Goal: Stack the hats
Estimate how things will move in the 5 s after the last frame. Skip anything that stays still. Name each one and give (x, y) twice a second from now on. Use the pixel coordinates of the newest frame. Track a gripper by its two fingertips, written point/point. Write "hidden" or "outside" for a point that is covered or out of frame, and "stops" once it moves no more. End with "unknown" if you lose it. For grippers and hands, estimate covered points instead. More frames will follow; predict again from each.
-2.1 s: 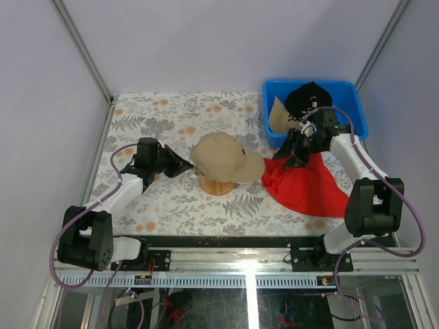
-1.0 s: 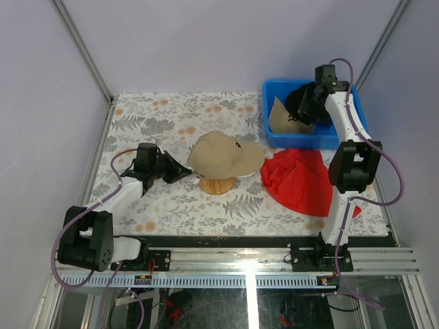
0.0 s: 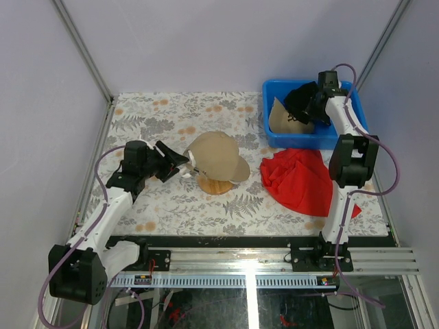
black cap with gold logo: (307, 103) (316, 110) (306, 111) (291, 112) (274, 119) (273, 122) (278, 132) (283, 144) (274, 140) (265, 122) (271, 103)
robot's left gripper: (180, 168)/(187, 159) (176, 155)/(185, 144) (171, 129)/(179, 117) (196, 103)/(205, 94) (232, 92)/(237, 84) (247, 101)/(251, 93) (257, 109)/(263, 102) (270, 113)/(270, 113) (256, 114)/(256, 114) (252, 100)/(252, 100) (263, 77)/(263, 77)
robot's right gripper: (310, 117)/(310, 117) (325, 91)/(325, 91) (324, 80)/(324, 80) (302, 75)/(302, 75) (288, 85)/(288, 85) (287, 89)/(287, 89) (281, 95)/(281, 95) (275, 100)/(275, 100) (272, 111)/(273, 113) (283, 116)/(294, 119) (292, 135)/(305, 133)

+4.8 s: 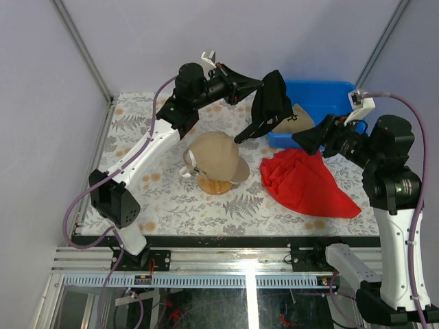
black cap with gold logo: (268, 107) (277, 95) (279, 91) (272, 89) (262, 86) (250, 82) (247, 69) (241, 70) (236, 71) (231, 76) (207, 71)
robot's left gripper: (259, 80)/(259, 80) (268, 65)/(268, 65) (268, 65)/(268, 64) (266, 64)/(266, 64) (232, 53)/(233, 44) (215, 89)/(214, 77) (205, 95)/(198, 83) (204, 106)/(195, 90) (201, 97)/(195, 87) (192, 78)/(191, 78) (178, 72)/(178, 72)
robot's right gripper: (293, 134)/(306, 132) (267, 138)/(280, 135) (251, 127)/(271, 125) (264, 119)/(267, 119) (262, 116)/(262, 116) (248, 121)/(248, 121) (241, 105)/(241, 105) (233, 96)/(233, 96) (227, 106)/(227, 106) (229, 112)/(233, 116) (216, 126)/(220, 130)

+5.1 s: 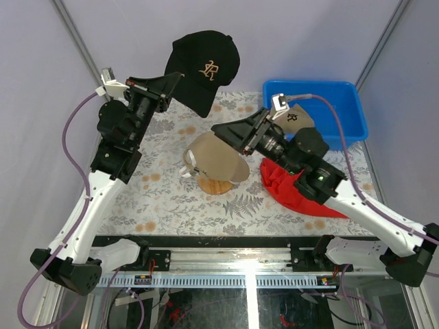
black cap with gold logo: (202, 70) (199, 77) (202, 79) (200, 78) (192, 71) (182, 73) (175, 77) (181, 82) (194, 89) (217, 96) (210, 78)
robot's left gripper: (177, 73)/(177, 72) (176, 82)/(177, 81) (179, 84)/(179, 84) (182, 89)/(182, 88) (185, 96)/(185, 95) (194, 106)/(194, 106) (194, 110)/(194, 110) (198, 112)/(198, 112) (199, 115)/(202, 110) (193, 131)/(193, 125) (214, 111)/(214, 111)
robot's right gripper: (212, 126)/(216, 131) (198, 120)/(194, 131) (196, 116)/(191, 129) (197, 113)/(193, 126) (208, 106)/(207, 115) (218, 99)/(217, 106) (213, 95)/(213, 101) (210, 96)/(210, 97) (243, 74)/(243, 74) (255, 100)/(255, 100) (246, 89)/(246, 89)

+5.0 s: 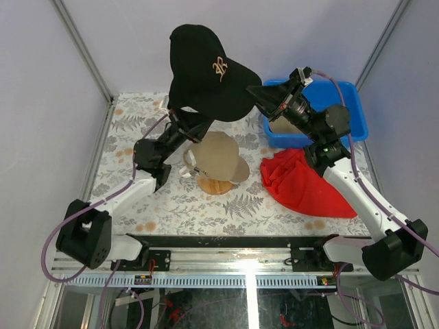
black cap with gold logo: (209, 77) (211, 84) (205, 99) (198, 82) (214, 68) (229, 73) (231, 80) (233, 82) (236, 83) (238, 84) (234, 99)
robot's left gripper: (214, 109)/(214, 109) (212, 60)/(212, 60) (183, 56)/(183, 56) (188, 69)/(185, 69) (187, 105)/(183, 104) (179, 138)/(181, 131) (178, 165)/(185, 156) (180, 171)/(186, 163) (185, 163)/(189, 157) (193, 164)/(193, 163) (192, 161)/(192, 161)
robot's right gripper: (246, 88)/(246, 88) (248, 98)/(248, 98) (252, 117)/(252, 117) (244, 90)/(244, 90) (257, 80)/(257, 80) (268, 84)/(268, 84) (270, 89)/(270, 89) (272, 91)/(272, 91) (275, 93)/(275, 93) (276, 94)/(276, 94) (272, 104)/(272, 104)

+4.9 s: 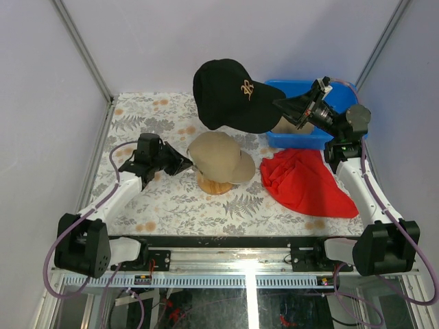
black cap with gold logo: (235, 97) (232, 112) (217, 131) (218, 142) (219, 151) (219, 159) (219, 162) stops
tan cap with back strap: (220, 158) (222, 165) (222, 165) (223, 166) (223, 167) (221, 168) (219, 166) stops
robot's left gripper: (192, 162)/(192, 162) (188, 152)/(188, 152) (189, 151)/(189, 151) (190, 154)/(190, 154) (189, 157)/(189, 157) (189, 161)/(189, 161) (189, 163)/(189, 162) (188, 163)/(188, 163) (177, 158)/(178, 154) (182, 160)/(184, 156) (189, 162)/(191, 156)
robot's right gripper: (273, 102)/(273, 102) (270, 114)/(270, 114) (250, 133)/(250, 133) (248, 147)/(248, 147) (249, 157)/(249, 157) (251, 167)/(251, 167) (249, 173)/(249, 173) (247, 170)/(247, 170) stops

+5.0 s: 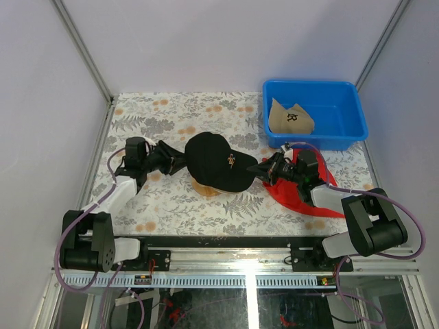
robot's left gripper: (189, 162)/(191, 156) (196, 157)/(196, 157) (190, 162)/(190, 162) (192, 165)/(192, 164) (191, 165)/(191, 165) (188, 168)/(189, 166) (183, 164)/(187, 159) (175, 159)/(181, 149) (171, 156)/(179, 145) (164, 148)/(171, 136) (162, 142)/(168, 131)
robot's right gripper: (247, 170)/(247, 170) (247, 170)/(247, 170) (247, 170)/(247, 170) (248, 169)/(248, 169) (251, 175)/(254, 181) (259, 171)/(264, 177) (268, 146)/(280, 152) (281, 114)/(302, 122) (297, 114)/(315, 126) (287, 109)/(301, 122) (293, 118)/(293, 118)

